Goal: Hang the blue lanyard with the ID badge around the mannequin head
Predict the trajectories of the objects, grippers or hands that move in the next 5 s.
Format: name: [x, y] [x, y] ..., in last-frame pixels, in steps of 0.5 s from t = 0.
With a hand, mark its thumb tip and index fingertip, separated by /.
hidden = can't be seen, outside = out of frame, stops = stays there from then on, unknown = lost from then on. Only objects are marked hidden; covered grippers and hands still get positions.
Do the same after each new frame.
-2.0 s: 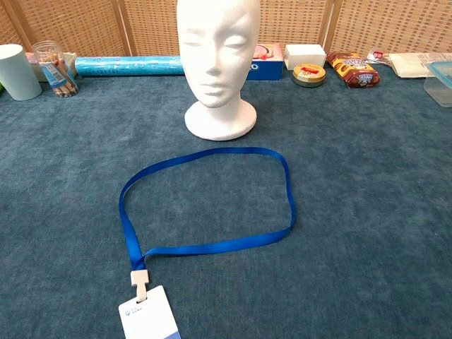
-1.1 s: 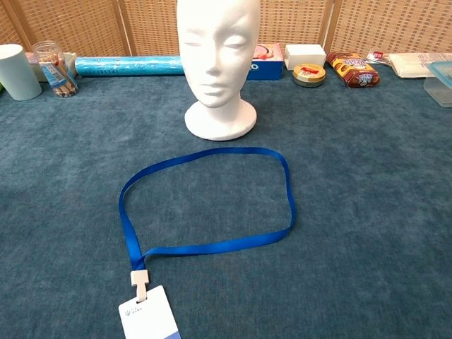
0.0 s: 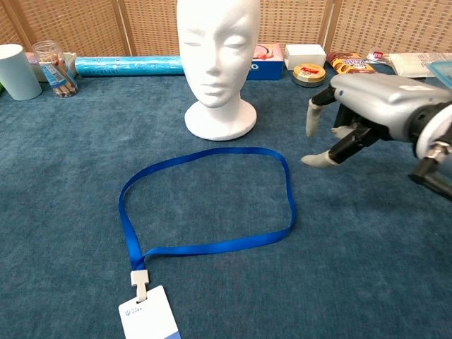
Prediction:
right robot hand: [302, 160]/[311, 135] [268, 171]/[278, 148] [264, 162]/[276, 142] [270, 164]/[282, 146] [279, 167]/[293, 151] [281, 167]/[294, 156] [277, 165]/[289, 155] [278, 166]/[287, 156] [283, 163]/[283, 156] [281, 160]/[280, 154] [281, 163]/[278, 157]

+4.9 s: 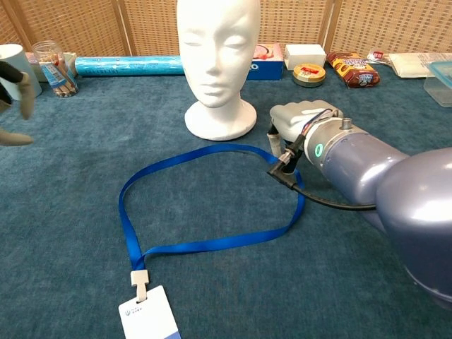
blue lanyard with ID badge: [195, 237] [196, 238] [197, 239] [198, 240] [198, 241] [199, 241] [199, 242] [199, 242] [195, 229] [179, 168] [179, 102]
left robot hand: [31, 141]/[26, 117] [97, 155]/[91, 138] [143, 165]/[133, 153] [152, 172]/[141, 161] [151, 175]/[141, 166] [148, 173]/[140, 168] [146, 171]/[139, 168] [141, 166]/[134, 163] [128, 141]/[119, 140] [106, 68]/[94, 66] outside
right robot hand: [280, 162]/[278, 156] [283, 167]/[282, 161] [286, 171]/[287, 165] [290, 175]/[291, 169] [291, 177]/[293, 171] [293, 178]/[294, 171] [294, 178]/[296, 172] [294, 178]/[295, 172] [281, 162]/[283, 155] [268, 89]/[270, 80] outside

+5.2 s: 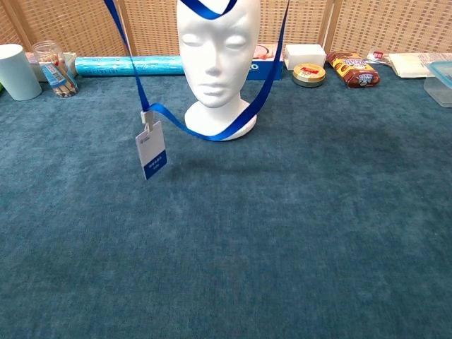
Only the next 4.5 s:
blue lanyard with ID badge: [185, 83] [192, 53] [193, 47] [194, 38] [194, 43] [200, 55] [203, 109] [204, 120] stops
robot's left hand: outside outside outside outside outside outside outside outside [4, 9] outside

